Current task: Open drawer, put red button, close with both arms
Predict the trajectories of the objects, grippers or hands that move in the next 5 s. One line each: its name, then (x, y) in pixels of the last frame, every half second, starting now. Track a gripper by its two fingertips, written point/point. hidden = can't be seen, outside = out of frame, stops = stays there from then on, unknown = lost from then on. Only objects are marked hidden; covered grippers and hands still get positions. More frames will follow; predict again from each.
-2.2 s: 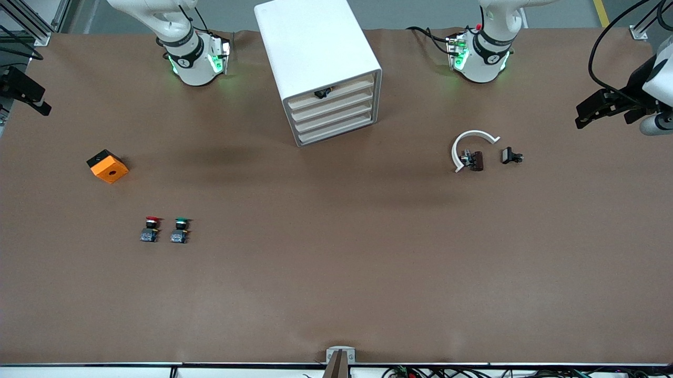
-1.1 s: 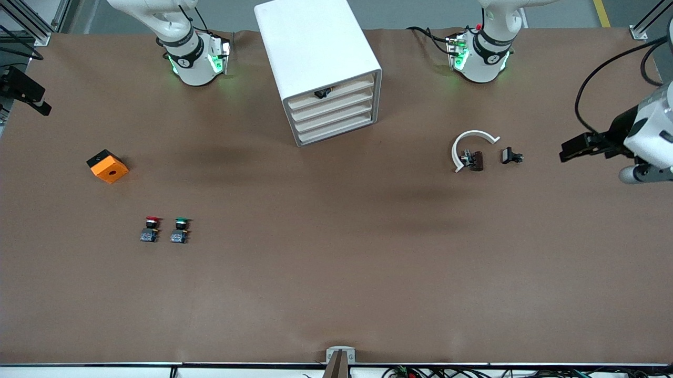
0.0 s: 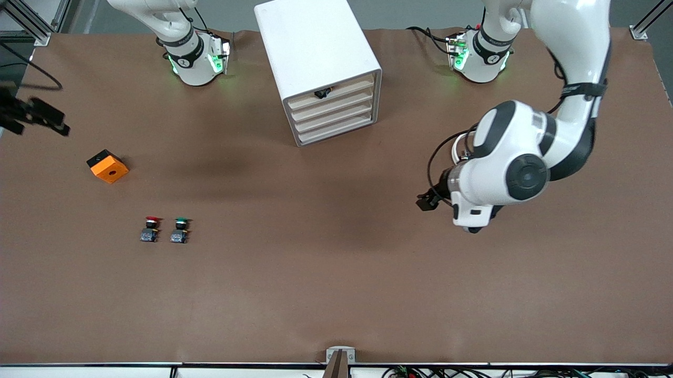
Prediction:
red push button: (150, 229) (150, 229) (150, 229) (150, 229) (150, 229) (150, 229) (151, 228) (155, 224) (159, 219) (172, 196) (194, 167)
white drawer: (326, 89) (326, 89) (326, 89) (326, 89) (326, 89) (326, 89) (326, 89) (326, 89) (326, 89) (326, 90) (332, 103)
robot's left gripper: (422, 197)/(446, 174) (397, 197)/(408, 168) (362, 182)/(369, 153) (344, 165)/(343, 139) (338, 138)/(337, 115) (334, 127)/(333, 106) (330, 124)/(326, 106) (325, 112)/(323, 101) (324, 105)/(323, 102) (326, 108)/(325, 105) (332, 123)/(332, 120)
robot's right gripper: (23, 129)/(65, 131) (45, 171)/(86, 172) (57, 204)/(95, 205) (94, 231)/(125, 234) (114, 240)/(143, 242) (125, 239)/(152, 240) (128, 237)/(155, 238) (143, 233)/(155, 234) (154, 223)/(165, 225) (166, 199)/(178, 204) (187, 169)/(199, 175)

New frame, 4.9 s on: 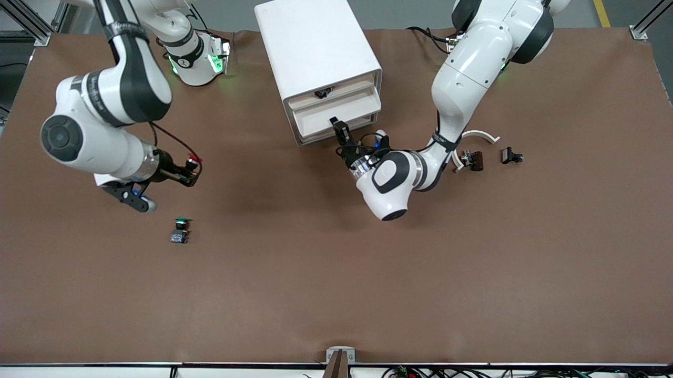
red push button: (190, 170) (222, 151) (271, 133) (305, 125) (328, 121) (337, 124) stops
white drawer: (331, 102) (336, 111) (338, 117) stops
robot's left gripper: (331, 120)/(330, 117) (337, 132)/(336, 129) (343, 146)/(341, 138) (359, 177)/(358, 155) (395, 202)/(401, 170) (429, 202)/(441, 167) (440, 198)/(463, 171) (406, 208)/(435, 191) (368, 192)/(395, 179) (351, 174)/(378, 164) (342, 164)/(368, 154)
robot's right gripper: (183, 172)/(195, 178) (214, 153)/(225, 161) (262, 136)/(273, 145) (297, 127)/(306, 136) (320, 121)/(329, 130) (330, 120)/(342, 133) (326, 122)/(346, 142) (261, 155)/(288, 173) (134, 198)/(167, 207) (52, 206)/(89, 206) (31, 214)/(71, 210)

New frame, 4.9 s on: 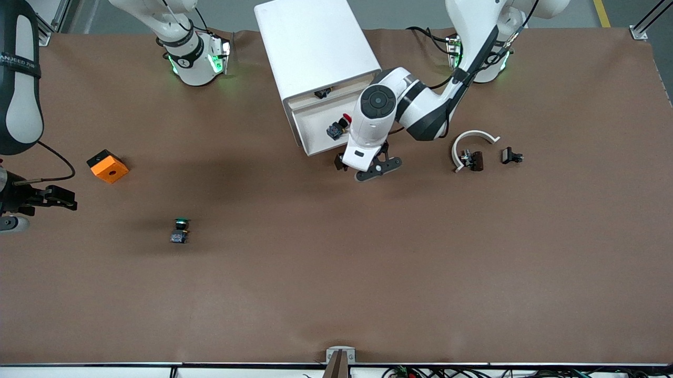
white drawer: (338, 118) (337, 116) (333, 108) (328, 94) (326, 89) stops
robot's left gripper: (344, 167)/(371, 157) (334, 155)/(360, 144) (328, 144)/(354, 134) (320, 127)/(345, 117) (319, 123)/(344, 112) (332, 150)/(356, 136) (371, 193)/(394, 176) (441, 213)/(469, 195) (503, 216)/(537, 201) (550, 169)/(589, 159) (560, 126)/(603, 120)
robot's right gripper: (34, 212)/(73, 207) (39, 217)/(79, 219) (33, 186)/(76, 184) (5, 139)/(52, 136) (19, 133)/(64, 131) (20, 133)/(65, 130) (19, 131)/(64, 130) (16, 121)/(60, 123) stops

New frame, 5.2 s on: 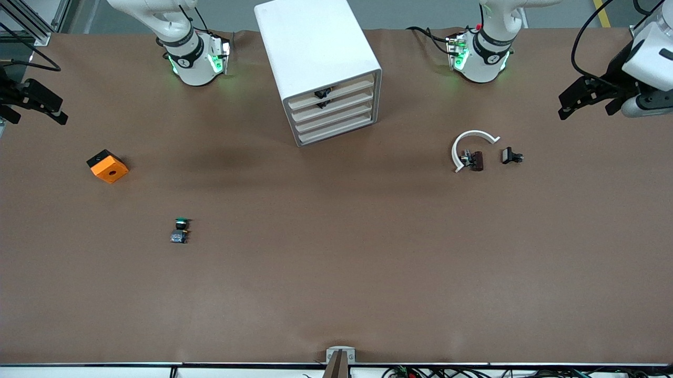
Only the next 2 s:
robot's left gripper: (561, 117)/(605, 112) (560, 113)/(604, 108) (567, 112)/(610, 107) (573, 111)/(618, 105) (574, 111)/(620, 104)

